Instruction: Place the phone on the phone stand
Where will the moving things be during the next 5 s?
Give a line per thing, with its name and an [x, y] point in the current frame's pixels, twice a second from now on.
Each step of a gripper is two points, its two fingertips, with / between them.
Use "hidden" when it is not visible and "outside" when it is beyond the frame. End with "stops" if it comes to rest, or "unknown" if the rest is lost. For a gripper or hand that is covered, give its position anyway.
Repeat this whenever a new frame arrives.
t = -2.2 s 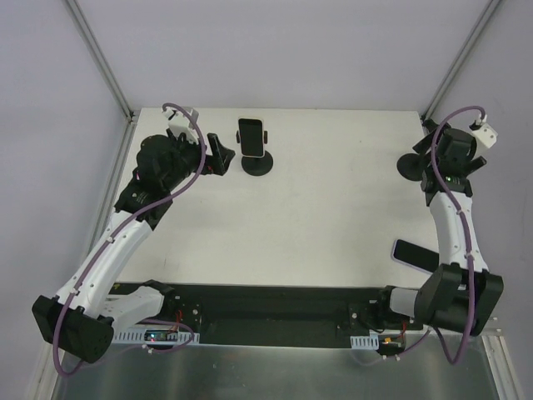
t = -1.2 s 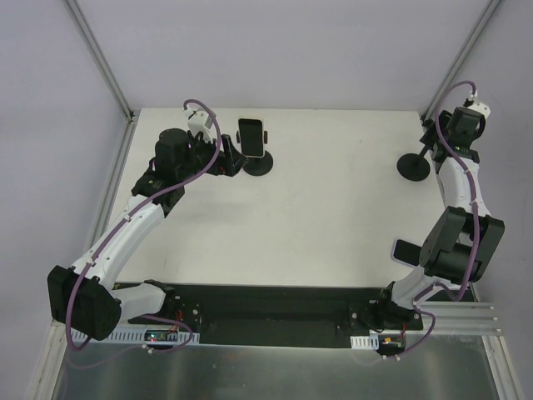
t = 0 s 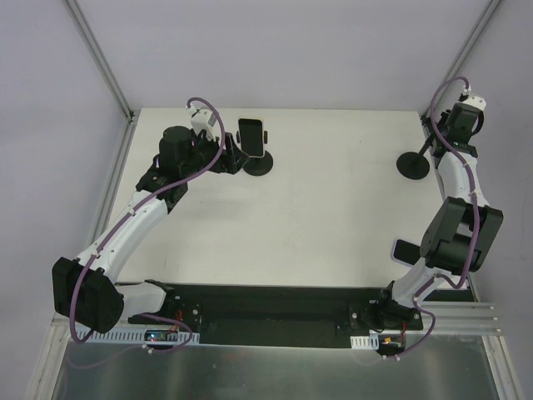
phone in lavender case: [416, 256] [416, 256] [416, 256] hidden hidden hidden hidden [416, 256] [415, 251] [411, 238] [409, 233]
black phone stand with round base: [421, 150] [397, 157] [370, 165] [335, 182] [308, 198] [282, 214] stops
robot's right gripper: [437, 135]/[443, 137] [427, 133]/[433, 135] [383, 144]/[389, 145] [300, 190]/[305, 188] [288, 202]/[301, 193] [300, 208]/[324, 195] [372, 204]/[401, 217] [422, 250]/[428, 281] [421, 240]/[421, 270] [403, 217]/[416, 243] [394, 216]/[412, 239]

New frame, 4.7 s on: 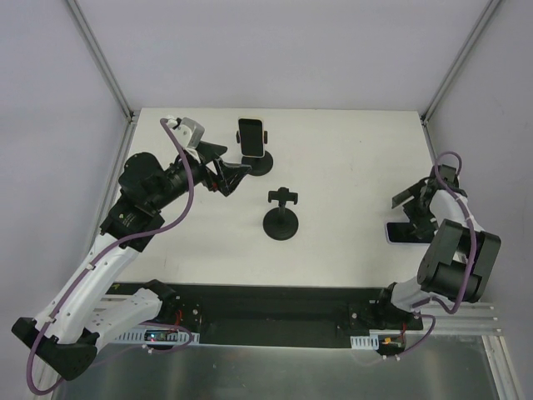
phone in lavender case: [409, 233] [409, 233] [409, 232] [408, 230] [408, 231] [404, 230] [381, 222] [361, 209] [356, 217] stops
robot's right gripper: [395, 208]/[412, 232] [401, 215]/[417, 240] [402, 225]/[412, 252] [397, 219]/[408, 244] [397, 224]/[405, 245] [392, 225]/[404, 244] [368, 223]/[385, 236] [354, 207]/[373, 215] [349, 217]/[373, 225] [343, 207]/[369, 212] [340, 217]/[367, 219]

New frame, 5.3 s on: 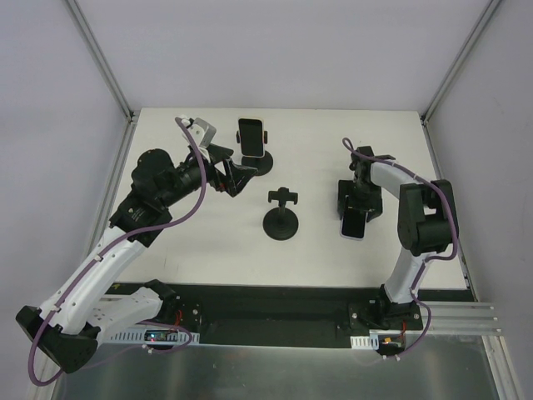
phone in lavender case: [355, 218] [355, 218] [355, 210] [331, 194] [294, 194] [281, 193] [282, 200] [286, 216] [285, 217] [282, 216] [280, 217]
robot's left gripper: [235, 151]/[257, 168] [234, 150]/[257, 168] [235, 151]/[258, 169] [260, 164]/[275, 182] [274, 170]/[284, 191] [282, 187]/[283, 188] [283, 195]/[283, 196] [289, 214]/[289, 217] [289, 216]/[289, 218] [292, 207]/[290, 218] [291, 209]/[291, 211]
robot's right gripper: [342, 218]/[367, 220] [345, 218]/[364, 220] [349, 209]/[369, 212] [325, 192]/[346, 185] [281, 206]/[301, 189] [272, 199]/[293, 182] [288, 216]/[313, 193] [285, 240]/[295, 220] [281, 235]/[282, 232] [275, 230]/[276, 228] [271, 232]/[272, 229]

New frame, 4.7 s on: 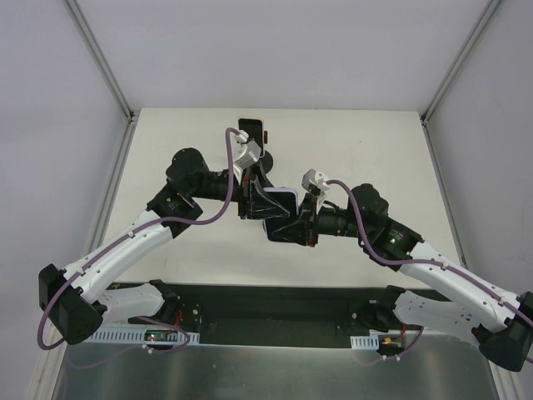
phone in lavender case: [281, 215] [279, 219] [250, 193] [240, 185] [244, 189] [256, 200] [278, 222] [295, 219] [297, 212] [294, 209] [292, 210]
robot's left gripper: [292, 207]/[291, 213] [290, 210]/[290, 213] [258, 181]/[259, 183] [243, 171]/[245, 172] [249, 175]/[251, 177] [264, 189]/[265, 192] [289, 216]/[288, 219] [306, 216]/[306, 219] [308, 208]/[307, 211] [304, 204]/[302, 206] [302, 204]/[301, 207]
robot's right gripper: [273, 230]/[274, 228] [270, 236]/[278, 220] [301, 215]/[326, 203] [293, 202]/[305, 199] [292, 202]/[300, 199] [294, 198]/[295, 198] stops

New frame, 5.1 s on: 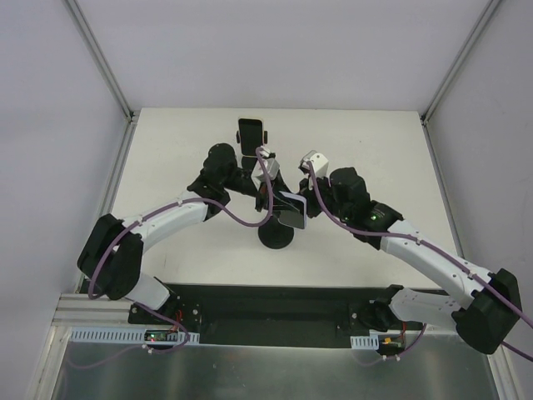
phone in lavender case: [291, 210] [286, 206] [291, 203] [296, 207] [290, 192] [288, 195] [283, 201] stops
black phone stand with round base: [278, 222] [278, 217] [288, 221] [293, 226] [285, 210] [284, 209] [282, 213] stops
robot's left gripper: [301, 203]/[301, 206] [290, 194]/[291, 197] [295, 191]/[296, 193] [302, 199]/[303, 201] [292, 179]/[293, 181] [297, 188]/[298, 191] [290, 195]/[291, 198] [293, 196]/[293, 198] [293, 192]/[293, 195] [296, 193]/[296, 197] [281, 181]/[288, 206]
robot's right gripper: [293, 197]/[294, 197] [300, 200]/[301, 200] [309, 203]/[310, 203] [314, 214]/[316, 213] [291, 231]/[317, 218] [309, 211]/[332, 197] [289, 216]/[299, 197] [280, 208]/[285, 194] [283, 201]/[286, 195] [287, 207]/[302, 189] [291, 217]/[312, 200]

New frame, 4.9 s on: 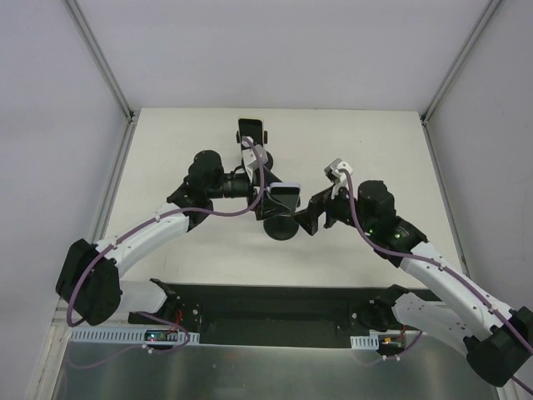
phone in lavender case: [284, 199] [281, 199] [281, 199] hidden hidden hidden hidden [295, 130] stops
black phone stand with round base: [281, 215] [281, 215] [281, 215] [281, 215] [282, 214] [302, 182] [295, 162] [292, 154] stops
robot's left gripper: [284, 183]/[291, 207] [232, 155]/[255, 179] [206, 160]/[235, 178] [202, 159]/[232, 178] [202, 159]/[232, 177] [204, 160]/[234, 178] [206, 160]/[236, 177] [208, 160]/[237, 177] [208, 161]/[238, 178] [209, 162]/[238, 178] [214, 163]/[241, 182]
robot's right gripper: [292, 215]/[312, 198] [283, 203]/[314, 198] [265, 192]/[299, 188] [268, 185]/[303, 185] [271, 182]/[300, 182] [285, 145]/[312, 144] [283, 123]/[308, 122] [284, 115]/[309, 114] [282, 114]/[310, 113] [293, 119]/[325, 118] [348, 190]/[381, 189]

